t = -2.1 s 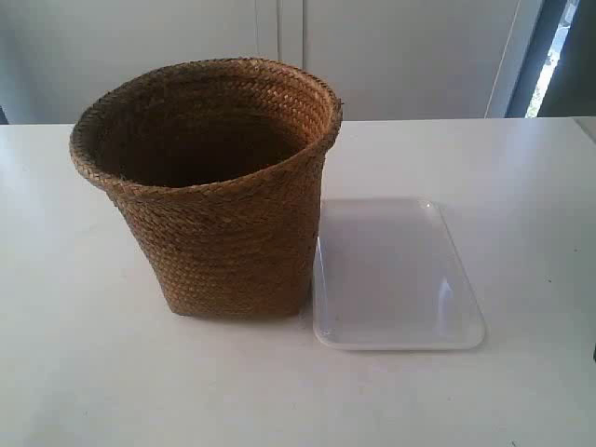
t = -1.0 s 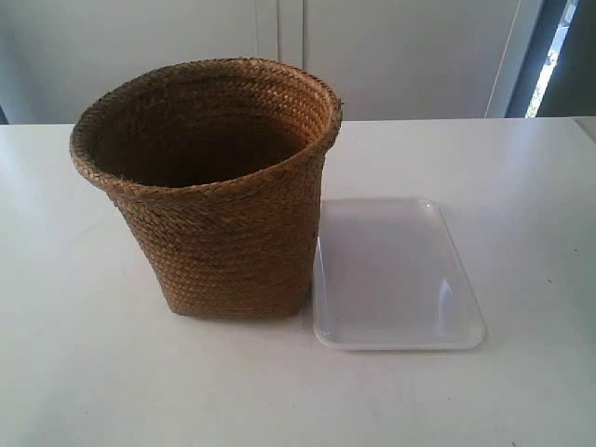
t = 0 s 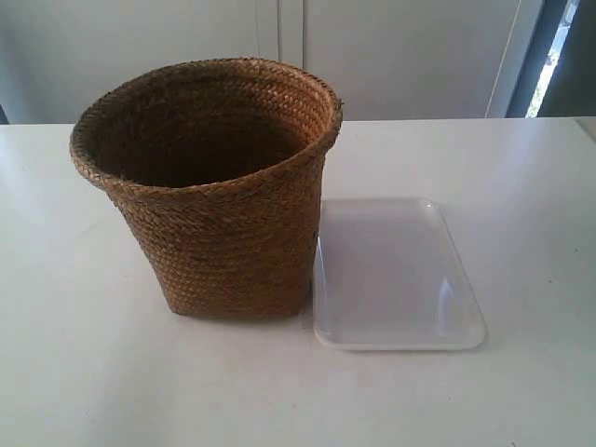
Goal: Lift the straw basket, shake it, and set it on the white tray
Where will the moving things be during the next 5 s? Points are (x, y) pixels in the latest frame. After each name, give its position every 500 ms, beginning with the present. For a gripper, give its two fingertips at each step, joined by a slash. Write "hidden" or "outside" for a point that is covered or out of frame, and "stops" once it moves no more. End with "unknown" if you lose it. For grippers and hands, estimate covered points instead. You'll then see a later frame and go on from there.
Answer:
woven straw basket: (210, 183) (210, 183) (210, 183) (210, 183) (210, 183) (210, 183) (213, 182) (218, 182) (200, 90) (192, 94) (203, 150)
red cylindrical pieces: hidden hidden hidden hidden hidden hidden hidden hidden (248, 104) (244, 144) (244, 212)
robot's left gripper: outside (2, 92)/(6, 90) (64, 87)/(67, 86) (35, 89)/(38, 88) (18, 120)/(73, 102) (62, 131)/(111, 106) (117, 168)/(159, 146) (146, 156)/(159, 149) (95, 22)/(110, 15) (87, 44)/(103, 39) (82, 133)/(99, 130)
robot's right gripper: outside (450, 49)/(451, 49) (406, 60)/(406, 60) (332, 103)/(336, 105) (292, 90)/(343, 114) (295, 112)/(344, 132) (293, 146)/(338, 162) (302, 152)/(324, 161) (311, 17)/(339, 21) (308, 47)/(340, 40) (336, 147)/(366, 141)

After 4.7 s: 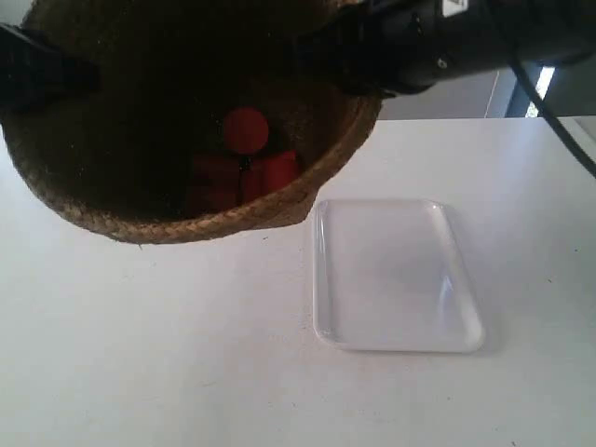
woven straw basket: (193, 110) (210, 176) (208, 175) (205, 162) (197, 170) (194, 182) (195, 183) (196, 190) (197, 206) (197, 193) (197, 180)
red cylindrical pieces: (242, 168) (245, 241) (246, 234) (252, 204) (234, 220) (224, 246) (228, 249) (229, 258) (229, 276) (238, 240) (246, 204)
robot's left gripper: (79, 70)/(97, 66) (88, 144)/(105, 142) (93, 141)/(110, 138) (100, 139)/(118, 136) (117, 163)/(134, 164) (103, 123)/(121, 124) (104, 125)/(122, 127) (107, 133)/(125, 134) (114, 155)/(131, 157) (115, 160)/(132, 161) (62, 57)/(81, 59)
robot's right gripper: (315, 70)/(347, 65) (344, 174)/(373, 167) (325, 164)/(353, 159) (321, 170)/(348, 164) (296, 213)/(324, 207) (292, 184)/(320, 178) (293, 187)/(320, 180) (294, 191)/(321, 184) (299, 206)/(326, 199) (301, 210)/(328, 206) (278, 103)/(313, 96)

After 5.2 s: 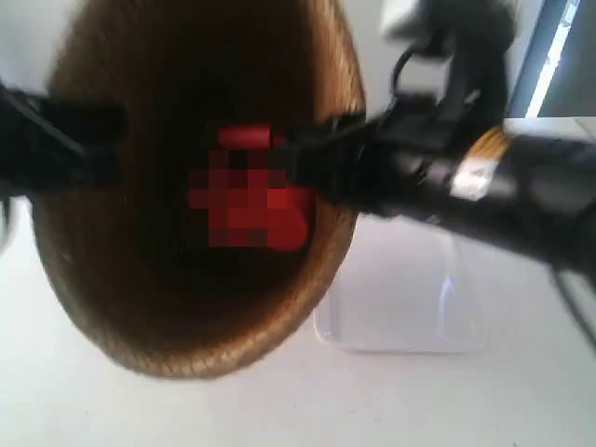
woven straw basket: (197, 175) (195, 193) (201, 212) (215, 218) (223, 223) (217, 222) (212, 218) (211, 204) (210, 191) (203, 138) (188, 186)
red cylindrical pieces: (250, 190) (233, 255) (237, 283) (249, 295) (250, 299) (253, 282) (254, 267) (242, 260) (231, 253) (238, 149) (225, 250)
robot's left gripper: (101, 83)/(119, 83) (128, 122)/(146, 124) (137, 151)/(154, 151) (141, 160)/(158, 160) (143, 162)/(160, 161) (112, 159)/(129, 155) (131, 145)/(148, 144) (123, 126)/(139, 124) (110, 103)/(127, 101) (24, 5)/(41, 2) (94, 99)/(111, 98)
robot's right gripper: (276, 130)/(306, 129) (270, 174)/(297, 174) (283, 198)/(311, 199) (309, 201)/(337, 203) (324, 213)/(351, 213) (324, 211)/(351, 211) (299, 175)/(325, 177) (310, 198)/(336, 195) (319, 220)/(345, 214) (301, 85)/(332, 83) (284, 180)/(310, 178)

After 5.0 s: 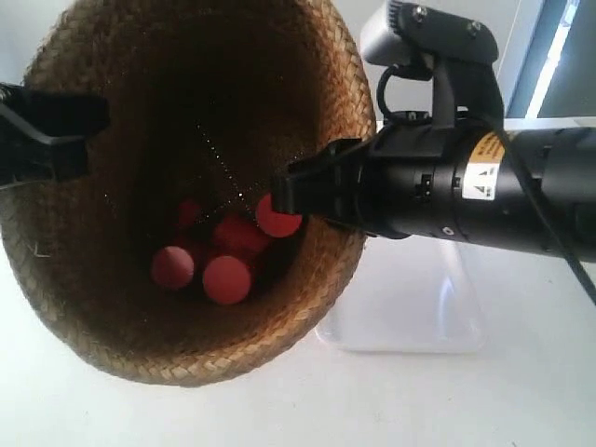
woven straw basket: (188, 186) (190, 192) (194, 205) (185, 195) (181, 187) (181, 178) (187, 149) (195, 140) (187, 184) (191, 152) (209, 183)
red cylindrical pieces: (225, 250) (230, 247) (250, 247) (237, 239) (247, 194) (233, 198) (244, 120) (259, 117) (232, 238) (229, 175) (249, 211)
robot's left gripper: (94, 99)/(111, 98) (84, 90)/(101, 89) (116, 138)/(133, 138) (78, 87)/(95, 86) (112, 137)/(129, 138) (93, 95)/(110, 96) (129, 131)/(146, 133) (115, 138)/(132, 140) (63, 27)/(81, 26) (88, 40)/(106, 39) (112, 65)/(128, 64)
robot's right gripper: (284, 180)/(310, 178) (282, 171)/(309, 169) (276, 194)/(301, 192) (267, 142)/(296, 138) (256, 187)/(282, 183) (251, 147)/(279, 144) (266, 167)/(292, 166) (261, 181)/(288, 179) (314, 47)/(342, 49) (296, 70)/(323, 73) (284, 92)/(311, 95)

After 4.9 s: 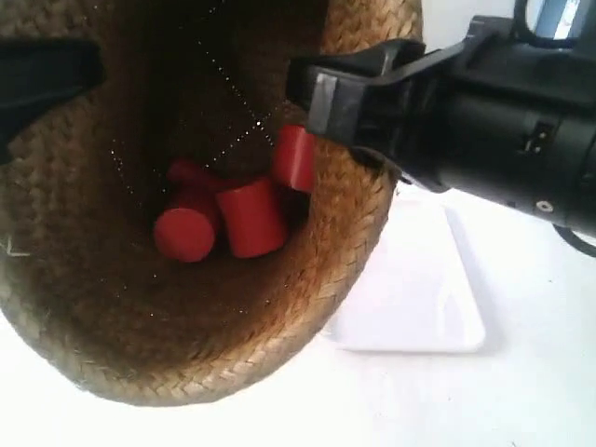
woven straw basket: (186, 184) (300, 179) (363, 191) (374, 184) (375, 178) (392, 173) (401, 176) (412, 182) stops
red cylindrical pieces: (233, 200) (314, 255) hidden hidden hidden (406, 238) (411, 239) (421, 239) hidden hidden hidden
robot's left gripper: (94, 58)/(110, 57) (188, 129)/(204, 126) (218, 135)/(235, 131) (259, 146)/(277, 141) (261, 145)/(278, 140) (282, 141)/(299, 136) (314, 144)/(330, 137) (316, 147)/(333, 141) (276, 150)/(337, 132) (212, 92)/(276, 83) (205, 45)/(209, 45)
robot's right gripper: (274, 91)/(302, 94) (431, 192)/(453, 192) (488, 171)/(513, 171) (493, 169)/(516, 165) (474, 163)/(494, 160) (477, 161)/(496, 159) (488, 166)/(507, 163) (462, 164)/(515, 158) (468, 139)/(529, 131) (508, 63)/(575, 55) outside

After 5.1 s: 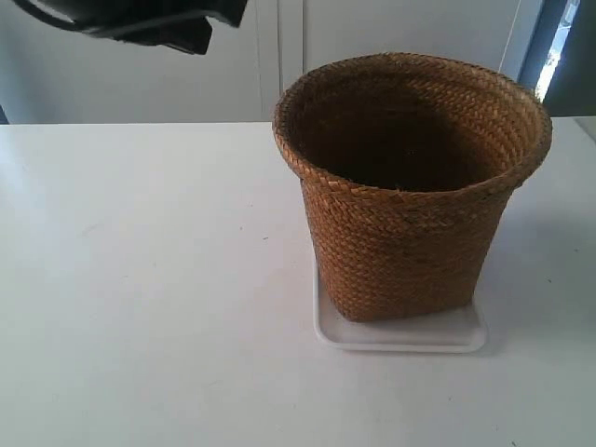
robot's left gripper: (207, 24)/(212, 24) (106, 39)/(111, 40) outside outside outside outside outside outside outside stops

